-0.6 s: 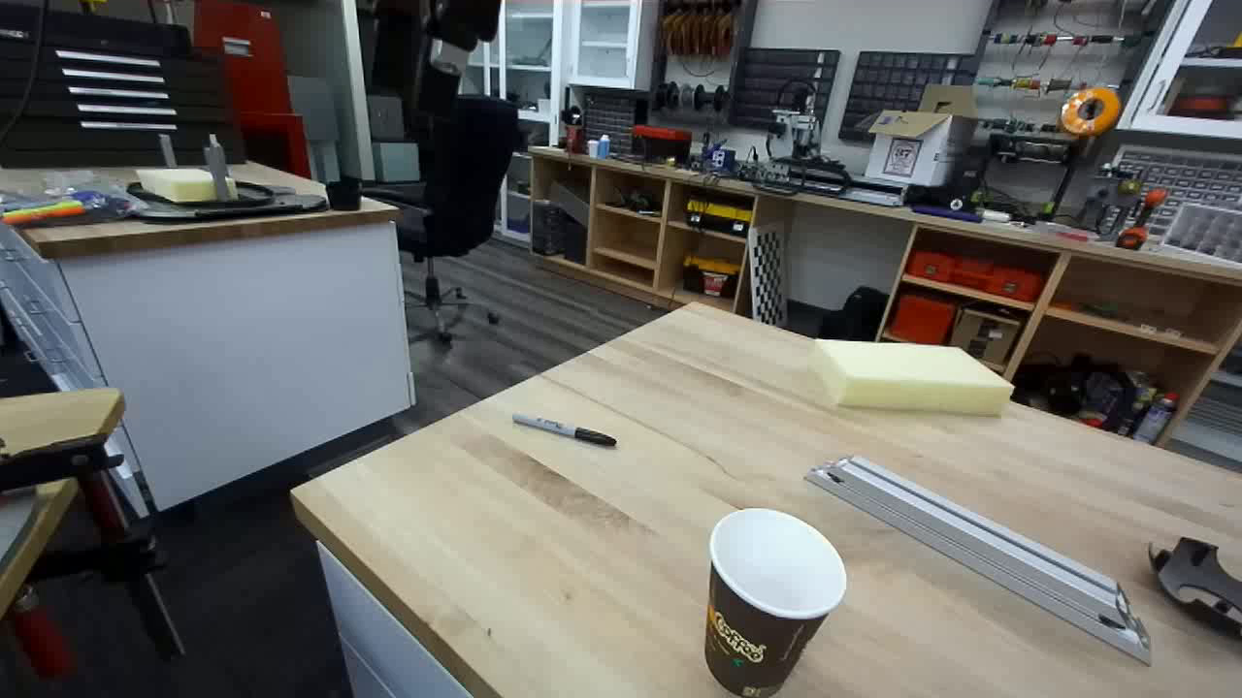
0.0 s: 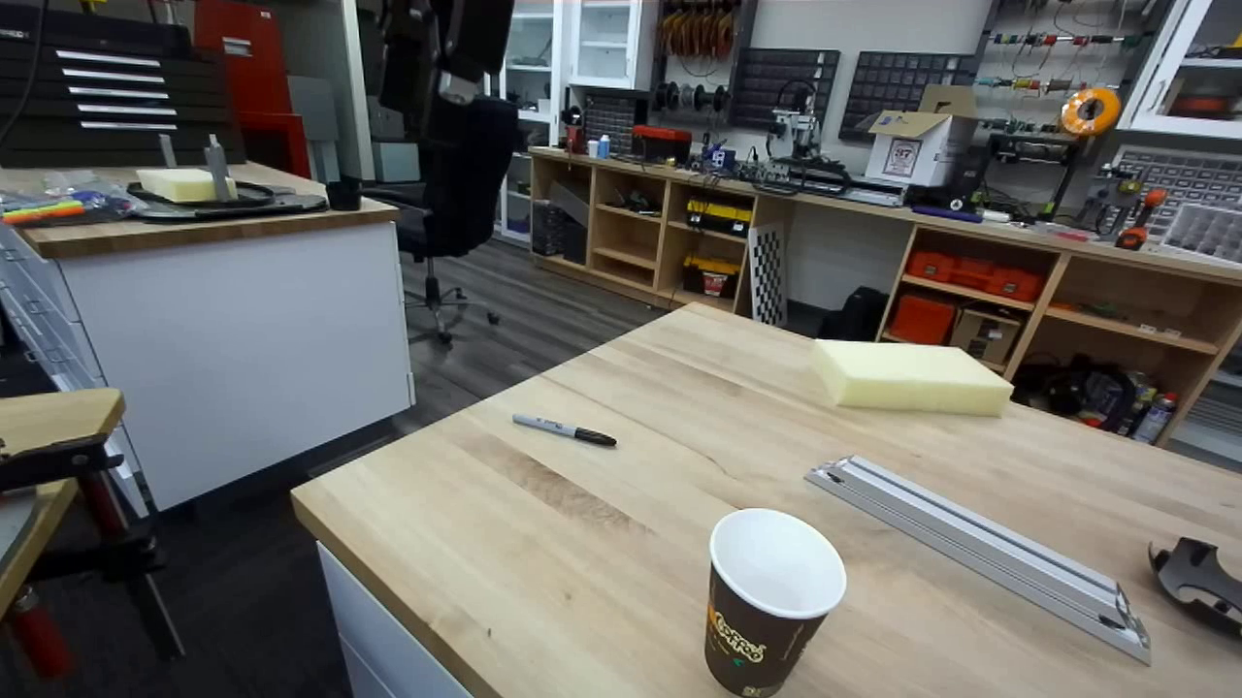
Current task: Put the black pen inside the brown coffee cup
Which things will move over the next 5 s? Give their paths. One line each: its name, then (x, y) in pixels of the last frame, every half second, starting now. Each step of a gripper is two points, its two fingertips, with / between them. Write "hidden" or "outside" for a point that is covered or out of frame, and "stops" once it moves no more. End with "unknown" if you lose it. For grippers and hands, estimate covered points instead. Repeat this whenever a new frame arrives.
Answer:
black and gray marker pen: (565, 429) (565, 429) (565, 429) (565, 429) (565, 429) (565, 429) (565, 429) (564, 427) (563, 426) (560, 416) (572, 377)
gripper: (444, 136)/(401, 107) (473, 231)/(440, 198) (486, 313)/(473, 285) (558, 387)/(545, 360) (615, 423)/(608, 389) (621, 428)/(627, 394) (582, 447)/(604, 412) (571, 440)/(595, 411) (569, 436)/(578, 425) (565, 426)/(569, 421) (571, 380)/(574, 377)

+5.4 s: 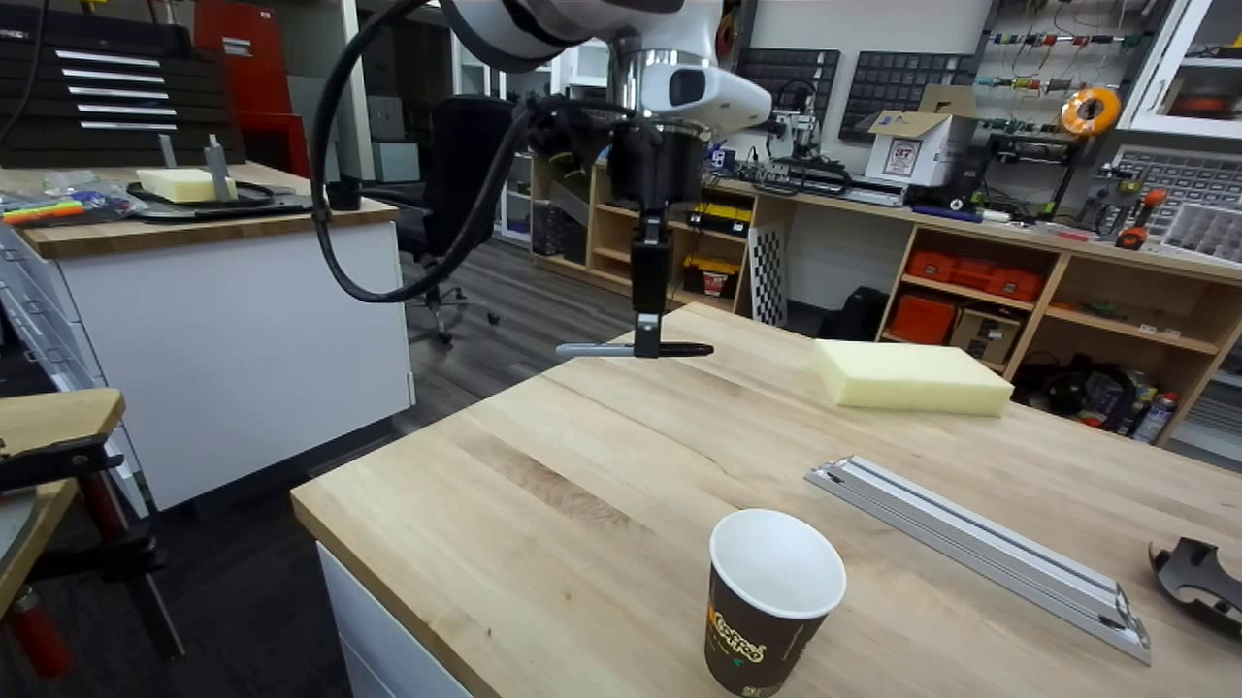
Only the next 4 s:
black and gray marker pen: (635, 351) (724, 353) (795, 374) (793, 378) (790, 430) (823, 470) (856, 502) (887, 529) (895, 522)
gripper: (649, 355)/(649, 353) (741, 358)/(737, 356) (820, 379)/(814, 376) (810, 379)/(805, 375) (806, 438)/(802, 432) (839, 473)/(834, 466) (871, 506)/(865, 498) (905, 535)/(898, 526) (910, 525)/(903, 516)

